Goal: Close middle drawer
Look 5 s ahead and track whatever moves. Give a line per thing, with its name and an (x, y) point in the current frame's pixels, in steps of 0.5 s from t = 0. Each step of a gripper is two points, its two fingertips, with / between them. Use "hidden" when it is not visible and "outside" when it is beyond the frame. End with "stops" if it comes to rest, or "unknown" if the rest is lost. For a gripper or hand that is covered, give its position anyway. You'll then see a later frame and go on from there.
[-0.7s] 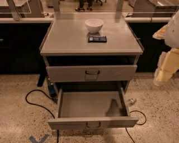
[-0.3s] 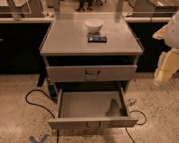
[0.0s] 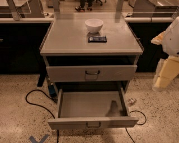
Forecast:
robot gripper: (152, 42)/(156, 89) (144, 60)/(146, 115) (132, 84)/(130, 136) (131, 89)/(129, 139) (128, 98)/(127, 141) (123, 109)/(124, 142) (116, 117)/(118, 142) (110, 125)/(112, 142) (115, 121)/(115, 142) (122, 114)/(120, 142) (123, 113)/(120, 142)

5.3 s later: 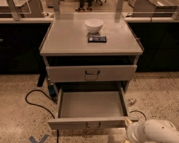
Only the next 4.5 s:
gray drawer with metal handle: (92, 108) (92, 108) (92, 108) (92, 106) (92, 103) (92, 98) (91, 91) (91, 90) (91, 89) (91, 87)
robot gripper: (125, 118)/(121, 142) (125, 125)/(121, 142) (124, 125)/(120, 142) (123, 123)/(118, 142) (120, 119)/(115, 142) (115, 114)/(110, 135) (109, 106)/(104, 127) (109, 106)/(103, 127) (107, 103)/(102, 123) (106, 99)/(101, 118)

